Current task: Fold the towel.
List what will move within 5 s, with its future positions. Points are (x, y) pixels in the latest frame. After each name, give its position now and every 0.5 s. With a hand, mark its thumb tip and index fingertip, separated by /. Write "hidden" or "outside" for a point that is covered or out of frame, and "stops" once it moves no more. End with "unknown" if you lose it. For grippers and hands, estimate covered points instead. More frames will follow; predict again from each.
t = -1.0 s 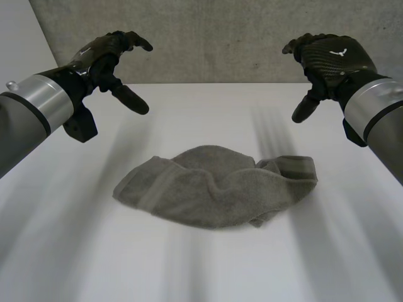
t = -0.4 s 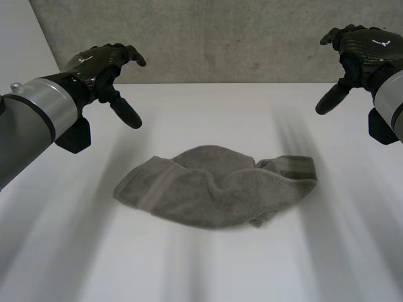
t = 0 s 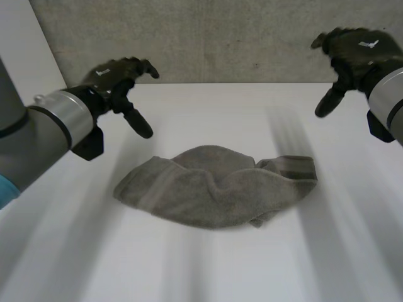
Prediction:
gray towel: (215, 187) (215, 187) (219, 182) (212, 91) (208, 106) (205, 148) (201, 191) (198, 181) (195, 171) (187, 94) (187, 126)
left robot hand: (149, 135)/(157, 76) (173, 210)/(196, 172) (165, 181)/(174, 165) (128, 75)/(130, 48) (133, 96)/(139, 65) (149, 148)/(161, 115) (164, 201)/(183, 165) (153, 175)/(167, 150) (142, 150)/(152, 134) (125, 76)/(132, 57) (128, 145)/(137, 131)
right robot hand: (318, 115)/(313, 47) (309, 211)/(276, 171) (301, 193)/(281, 177) (313, 59)/(305, 37) (303, 83)/(294, 61) (289, 147)/(274, 126) (275, 210)/(254, 191) (282, 177)/(264, 160) (288, 143)/(273, 129) (265, 78)/(248, 58) (271, 159)/(239, 125)

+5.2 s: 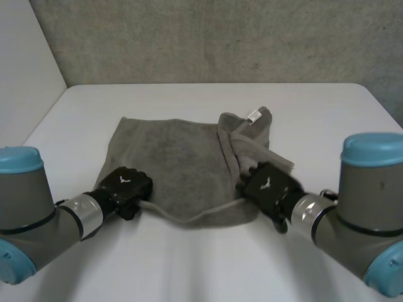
gray towel: (189, 169) (187, 169) (184, 169) (189, 162) (199, 150) (200, 124) (199, 94) (196, 105) (192, 143) (191, 163) (199, 158)
left robot hand: (135, 211)/(145, 200) (126, 206)/(135, 194) (118, 200)/(125, 188) (101, 176)/(107, 164) (77, 140)/(83, 127) (79, 112)/(86, 98) (88, 86)/(95, 72) (87, 104)/(94, 91) (80, 153)/(87, 140) (82, 166)/(89, 156) (99, 138)/(105, 128)
right robot hand: (281, 230)/(239, 189) (273, 218)/(244, 188) (264, 206)/(249, 188) (280, 174)/(271, 162) (312, 131)/(304, 119) (314, 103)/(306, 90) (309, 80)/(300, 66) (315, 107)/(307, 94) (330, 167)/(322, 158) (321, 186)/(314, 179) (308, 142)/(300, 133)

